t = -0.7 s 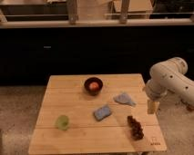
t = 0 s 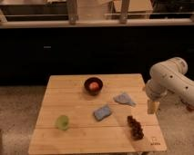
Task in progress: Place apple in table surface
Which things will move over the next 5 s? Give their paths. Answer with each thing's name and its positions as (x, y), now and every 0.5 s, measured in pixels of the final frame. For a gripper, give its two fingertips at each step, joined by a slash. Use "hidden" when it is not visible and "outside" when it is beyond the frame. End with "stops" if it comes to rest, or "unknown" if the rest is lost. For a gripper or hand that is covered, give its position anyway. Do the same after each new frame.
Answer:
robot's right gripper: (150, 112)/(144, 90) (150, 112)/(144, 90) (144, 110)/(137, 88) (135, 106)/(127, 86) (125, 102)/(117, 83) (118, 99)/(111, 81) (116, 97)/(108, 80) (112, 95)/(104, 79) (108, 94)/(99, 78) (105, 93)/(96, 78) (104, 93)/(93, 79)

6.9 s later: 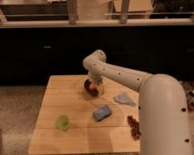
robot's right gripper: (100, 94)/(89, 81) (100, 93)/(89, 80) (100, 91)/(89, 79) (100, 89)/(90, 77) (98, 88)/(88, 77) (97, 88)/(88, 78) (97, 87)/(88, 78) (97, 88)/(89, 78) (97, 88)/(89, 78) (97, 89)/(90, 80) (98, 90)/(91, 81)

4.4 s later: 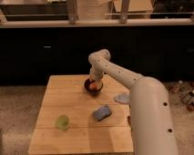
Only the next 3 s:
red apple: (94, 87) (94, 87) (95, 87) (95, 86) (96, 85) (96, 84) (97, 83)
robot's right gripper: (97, 89)/(89, 80) (98, 90)/(90, 81) (98, 90)/(91, 82) (95, 87)/(93, 85) (94, 88)/(94, 87) (96, 84)/(95, 83) (97, 84)/(96, 83)

